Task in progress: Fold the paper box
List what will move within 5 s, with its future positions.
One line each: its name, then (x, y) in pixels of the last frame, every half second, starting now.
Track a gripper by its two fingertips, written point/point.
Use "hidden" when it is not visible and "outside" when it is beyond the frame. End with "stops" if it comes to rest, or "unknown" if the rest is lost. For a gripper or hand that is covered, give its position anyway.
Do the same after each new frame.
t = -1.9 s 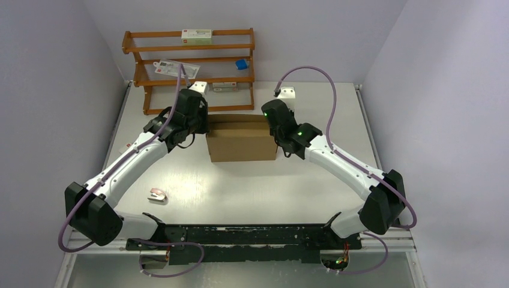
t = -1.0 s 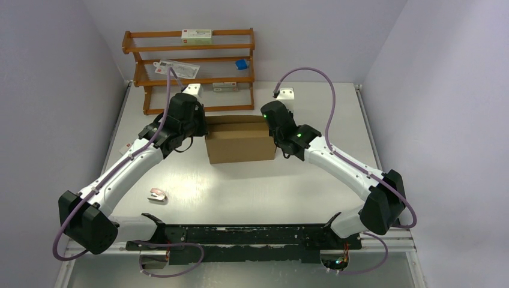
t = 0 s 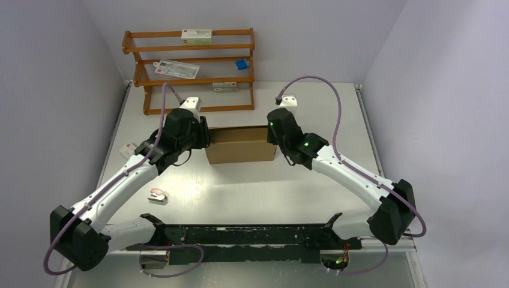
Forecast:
brown cardboard box: (241, 144) (240, 143) (240, 145) (239, 149) (237, 154) (231, 153) (231, 150) (231, 147) stops
robot's left gripper: (204, 136)/(212, 136) (189, 124)/(208, 122) (197, 129)/(210, 125) (203, 140)/(213, 137) (189, 137)/(206, 132) (186, 160)/(201, 152) (196, 170)/(204, 162) (187, 151)/(202, 144) (183, 148)/(198, 139) (190, 141)/(195, 136) (193, 140)/(198, 137)
robot's right gripper: (270, 130)/(278, 130) (272, 119)/(288, 122) (273, 121)/(280, 124) (272, 129)/(278, 132) (269, 127)/(274, 130) (260, 127)/(266, 129) (258, 129)/(265, 132) (265, 130)/(276, 133) (260, 128)/(269, 131) (260, 130)/(266, 132) (265, 131)/(269, 132)

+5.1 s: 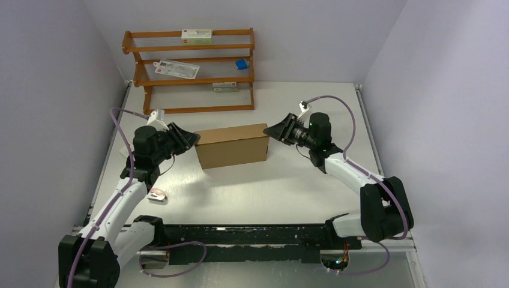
brown cardboard box: (231, 146) (233, 143) (244, 141) stops
robot's left gripper: (194, 139)/(198, 137) (198, 137)/(202, 136) (206, 132)/(212, 131) (207, 139)/(211, 137) (206, 138)/(209, 137) (206, 138)/(209, 137) (206, 136)/(209, 135) (188, 136)/(200, 131) (169, 124)/(191, 124) (153, 135)/(180, 133) (152, 136)/(179, 134)
robot's right gripper: (265, 131)/(269, 132) (267, 132)/(270, 133) (278, 130)/(281, 131) (280, 135)/(283, 136) (279, 130)/(281, 132) (279, 132)/(281, 133) (280, 131)/(281, 133) (280, 130)/(289, 134) (263, 122)/(277, 112) (240, 137)/(245, 113) (237, 143)/(237, 120)

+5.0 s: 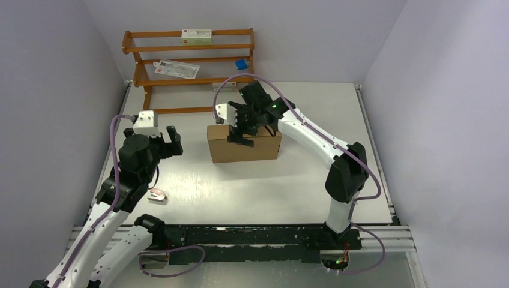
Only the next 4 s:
brown cardboard box: (244, 142) (242, 144) (244, 154) (246, 156) (249, 161) stops
robot's left gripper: (152, 135)/(179, 134) (152, 136)/(179, 135) (147, 136)/(174, 133) (146, 136)/(172, 133) (148, 136)/(174, 134) (150, 136)/(176, 134) (140, 139)/(167, 135) (118, 147)/(145, 140) (128, 151)/(155, 144)
robot's right gripper: (237, 144)/(237, 121) (236, 147)/(236, 132) (238, 163)/(238, 149) (242, 183)/(241, 167) (228, 188)/(233, 165) (253, 132)/(275, 124) (319, 120)/(343, 128) (333, 133)/(358, 140) (333, 135)/(358, 142)

